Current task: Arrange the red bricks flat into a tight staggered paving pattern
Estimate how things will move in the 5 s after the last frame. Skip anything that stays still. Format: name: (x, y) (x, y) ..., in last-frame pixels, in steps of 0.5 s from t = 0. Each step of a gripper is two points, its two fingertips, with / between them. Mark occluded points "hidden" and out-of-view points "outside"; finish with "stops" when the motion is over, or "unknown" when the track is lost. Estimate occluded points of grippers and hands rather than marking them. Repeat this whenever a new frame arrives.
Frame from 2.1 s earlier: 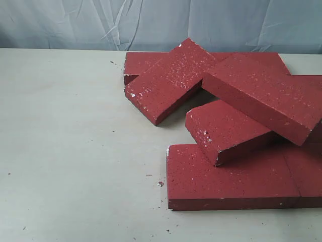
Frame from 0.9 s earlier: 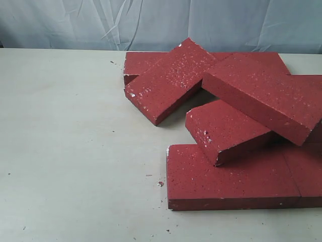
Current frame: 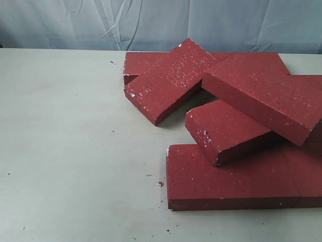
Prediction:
red brick: (270, 95) (270, 95) (270, 95) (270, 95) (270, 95) (270, 95) (270, 95) (266, 92) (247, 67) (203, 54) (126, 54)
robot's left gripper: outside (7, 28)/(8, 28) (55, 69)/(55, 69) (57, 67)/(57, 67) (105, 78)/(105, 78) (160, 67)/(160, 67) (199, 66)/(199, 66) (209, 65)/(209, 65) (212, 42)/(213, 42) (150, 35)/(150, 35) (74, 49)/(74, 49)
robot's right gripper: outside outside outside outside outside outside outside (318, 125)/(318, 125) (312, 103)/(313, 103) (260, 76)/(260, 76) (187, 69)/(187, 69)

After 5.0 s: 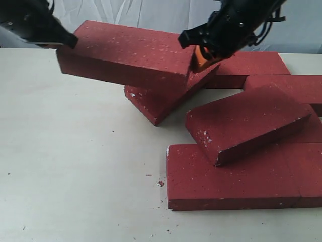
red brick: (126, 54) (59, 88) (54, 110) (50, 132) (47, 145) stops
robot's left gripper: (74, 49)/(74, 49) (1, 87)/(2, 87) outside outside outside (29, 85)/(29, 85) (100, 102)/(100, 103) (161, 130)/(161, 130) (194, 153)/(194, 154) (197, 150)/(198, 150) (204, 145)/(204, 145)
robot's right gripper: (187, 69)/(187, 69) (121, 96)/(121, 96) (104, 121)/(104, 121) (106, 130)/(106, 130) (116, 126)/(116, 126) (164, 79)/(164, 79) (268, 66)/(268, 66) (315, 78)/(315, 78) (303, 98)/(303, 98) (296, 105)/(296, 105) (291, 106)/(291, 106)

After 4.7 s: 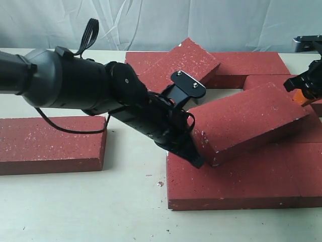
red brick: (245, 123) (245, 118) (190, 104) (136, 90) (67, 102) (56, 128) stops
red brick with white speckles: (172, 81) (172, 81) (172, 81) (172, 81) (172, 81) (172, 81) (172, 81) (170, 83) (168, 85) (166, 86) (161, 88)
robot's left gripper: (199, 149)/(199, 149) (205, 144)/(205, 144) (172, 128)/(172, 128) (86, 115)/(86, 115) (6, 125)/(6, 125) outside (16, 62)/(16, 62) (94, 65)/(95, 66) (110, 81)/(110, 81) (100, 72)/(100, 72) (95, 65)/(96, 65)
robot's right gripper: (292, 105)/(292, 105) (290, 102)/(290, 102) (266, 76)/(266, 76) (196, 69)/(196, 69) (130, 90)/(130, 90) (124, 111)/(124, 111) (190, 48)/(190, 48) (216, 44)/(216, 44) (209, 62)/(209, 62) (208, 73)/(208, 73) (216, 75)/(216, 75)

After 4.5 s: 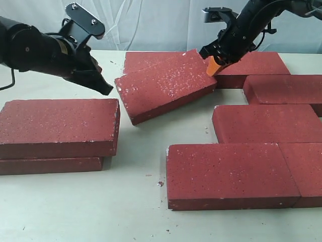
red brick with white speckles: (166, 86) (161, 88) (157, 89) (152, 91) (153, 90) (153, 90) (156, 95) (158, 99) (160, 103) stops
robot's left gripper: (100, 72)/(100, 72) (95, 65)/(96, 65) (98, 75)/(99, 76) (98, 77)/(98, 77) (90, 79)/(90, 79) (97, 80)/(97, 80) (107, 84)/(107, 84) (106, 85)/(106, 85) (106, 84)/(106, 84) (98, 87)/(98, 87) (103, 91)/(103, 91)
robot's right gripper: (208, 73)/(208, 73) (216, 75)/(216, 75) (205, 84)/(205, 84) (202, 100)/(202, 100) (209, 87)/(209, 87) (202, 95)/(202, 95) (202, 103)/(202, 103) (204, 105)/(204, 105) (218, 102)/(218, 102) (168, 126)/(168, 126) (162, 122)/(162, 122)

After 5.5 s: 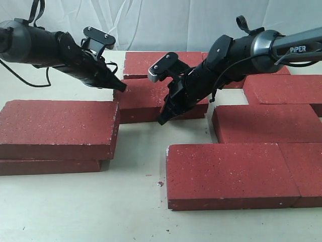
red brick with white speckles: (160, 99) (162, 96) (164, 96) (166, 96) (173, 97) (177, 97) (188, 97) (192, 97) (192, 97) (201, 97) (210, 97)
robot's left gripper: (112, 83)/(112, 83) (112, 80)/(113, 80) (109, 89)/(109, 89) (119, 92)/(120, 92) (127, 92)/(127, 92) (130, 92)/(130, 92) (142, 95)/(142, 95) (130, 94)/(130, 94) (140, 98)/(140, 98) (160, 100)/(160, 100) (167, 102)/(167, 102)
robot's right gripper: (163, 114)/(163, 114) (163, 112)/(163, 112) (170, 115)/(170, 115) (181, 118)/(181, 118) (189, 120)/(189, 120) (198, 113)/(198, 113) (197, 112)/(197, 112) (197, 111)/(197, 111) (265, 73)/(265, 73) (266, 70)/(266, 70) (266, 69)/(266, 69)

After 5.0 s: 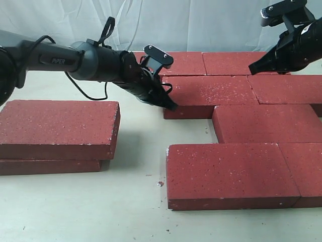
red brick: (55, 130) (55, 130) (55, 130) (55, 130) (55, 130) (55, 130) (55, 130) (56, 128) (60, 121) (83, 111) (132, 97)
robot's left gripper: (167, 102)/(167, 102) (164, 102)/(164, 102) (144, 78)/(144, 78) (83, 45)/(83, 45) (20, 58)/(20, 58) outside outside outside (4, 127)/(5, 127) (10, 109)/(11, 109) (74, 101)/(74, 101)
robot's right gripper: (266, 69)/(266, 69) (266, 68)/(266, 68) (260, 66)/(260, 66) (212, 78)/(212, 78) (190, 101)/(190, 101) (162, 121)/(162, 121) (141, 139)/(141, 139) (127, 140)/(127, 140) (124, 130)/(124, 130) (133, 108)/(133, 108) (188, 81)/(188, 81)

